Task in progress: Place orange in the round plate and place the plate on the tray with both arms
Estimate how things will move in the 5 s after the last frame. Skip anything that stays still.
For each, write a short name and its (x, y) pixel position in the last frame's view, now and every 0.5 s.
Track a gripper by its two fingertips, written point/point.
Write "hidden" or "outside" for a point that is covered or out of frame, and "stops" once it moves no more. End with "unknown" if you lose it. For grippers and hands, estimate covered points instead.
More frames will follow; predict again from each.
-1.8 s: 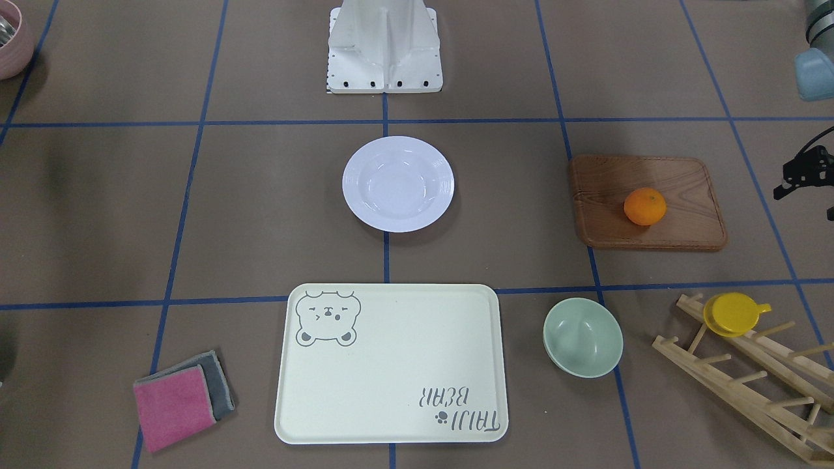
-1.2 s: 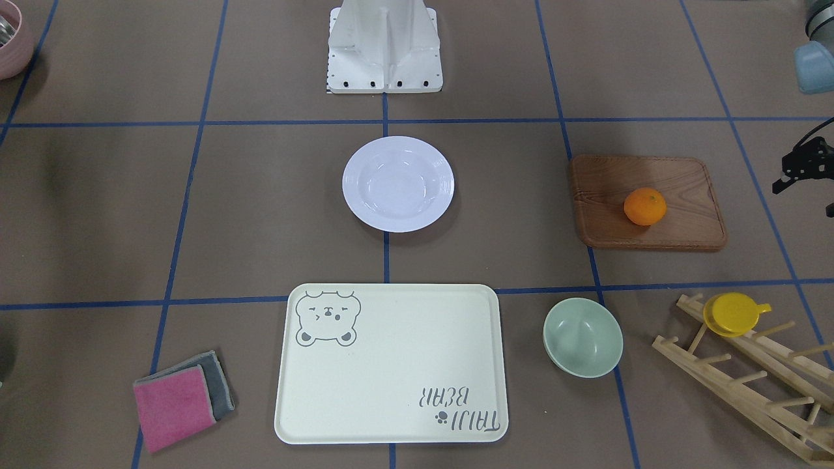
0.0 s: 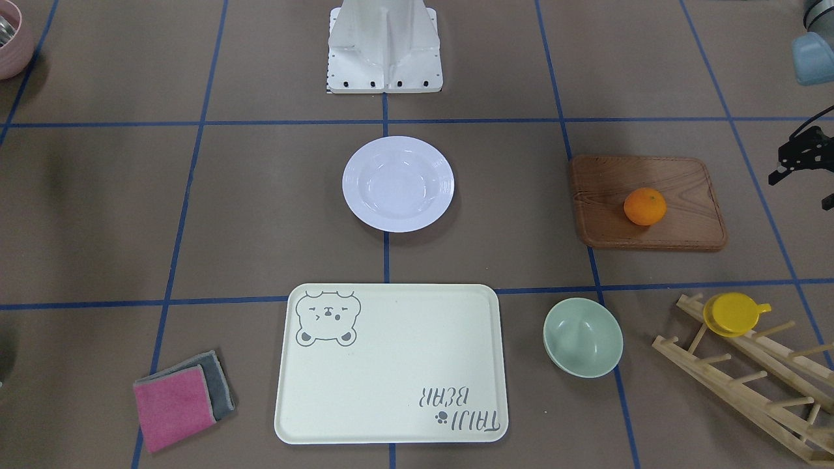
orange: (644, 206) (644, 206) (644, 206) (644, 206) (644, 206) (644, 206) (644, 206) (644, 206) (644, 206) (644, 206) (602, 200)
robot's left gripper: (823, 207)/(773, 183) (823, 209)/(773, 185) (826, 211)/(775, 187) outside/(793, 194) outside/(788, 192) (770, 223)/(720, 202) (693, 223)/(648, 204) (678, 222)/(634, 204) (673, 220)/(630, 202) (667, 219)/(625, 201) (661, 217)/(620, 199)
robot's right gripper: outside outside outside outside outside (25, 188)/outside (47, 187)/outside (59, 191)/(7, 216) (60, 193)/(9, 218) (65, 196)/(13, 221) (77, 197)/(26, 223)

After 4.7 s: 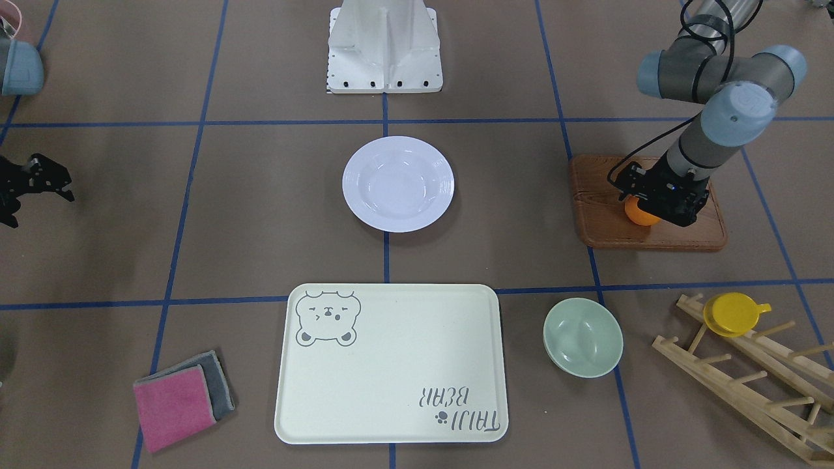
orange: (644, 206) (580, 197) (517, 188) (462, 181) (432, 180) (403, 179) (397, 181) stops
robot's left gripper: (665, 218)/(623, 200) (656, 216)/(620, 200) (593, 213)/(559, 198) (460, 182)/(425, 170) (412, 179)/(376, 169) (411, 184)/(378, 174) (417, 189)/(379, 178) (433, 175)/(390, 160) (526, 174)/(481, 155) (607, 201)/(560, 181) (621, 208)/(573, 187)
robot's right gripper: (69, 197)/(18, 222) (79, 198)/(28, 223) (84, 199)/(33, 225) (101, 200)/(52, 228) (108, 208)/(59, 237) (107, 211)/(58, 240) (107, 212)/(58, 240) (122, 211)/(72, 240) (247, 186)/(202, 208) (338, 173)/(300, 190) (363, 171)/(336, 187)

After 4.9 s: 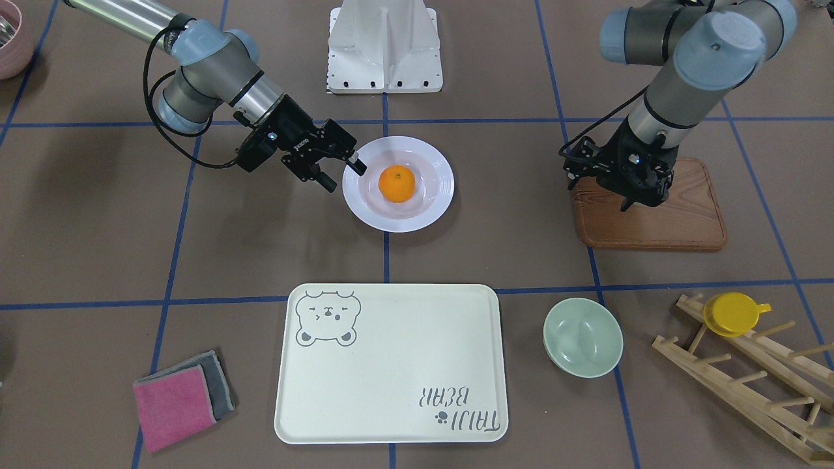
orange: (397, 184) (397, 184) (397, 184) (397, 184) (397, 184) (402, 193) (407, 204) (411, 220) (406, 272) (402, 324) (397, 373)
white round plate: (397, 184) (397, 184) (397, 184) (397, 184) (397, 184) (400, 187) (403, 192) (405, 202) (403, 253) (402, 305) (400, 353)
robot's right gripper: (363, 171)/(335, 187) (359, 178)/(340, 188) (353, 181)/(338, 188) (342, 175)/(328, 181) (352, 174)/(342, 179) (364, 176)/(356, 180) (363, 180)/(362, 180) (358, 186)/(358, 187) (355, 223)/(355, 223) (356, 287)/(355, 287) (357, 325)/(356, 324)

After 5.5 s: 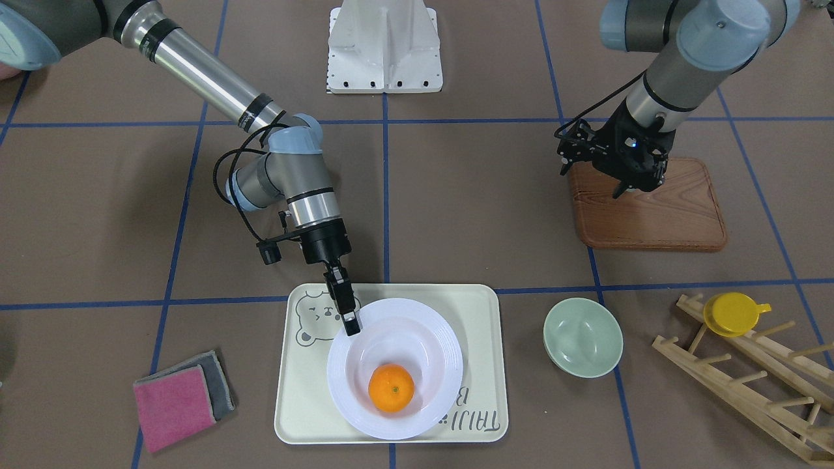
orange: (391, 388) (386, 372) stops
robot's left gripper: (613, 194)/(565, 172) (612, 194)/(564, 173) (614, 197)/(566, 176) (643, 212)/(594, 189) (735, 230)/(681, 203) (805, 221)/(750, 192) outside/(790, 181) outside/(789, 181) stops
robot's right gripper: (356, 333)/(353, 329) (354, 271)/(348, 271) (338, 226)/(317, 237) (276, 254)/(236, 272) (141, 275)/(87, 301) (16, 220)/outside outside outside outside stops

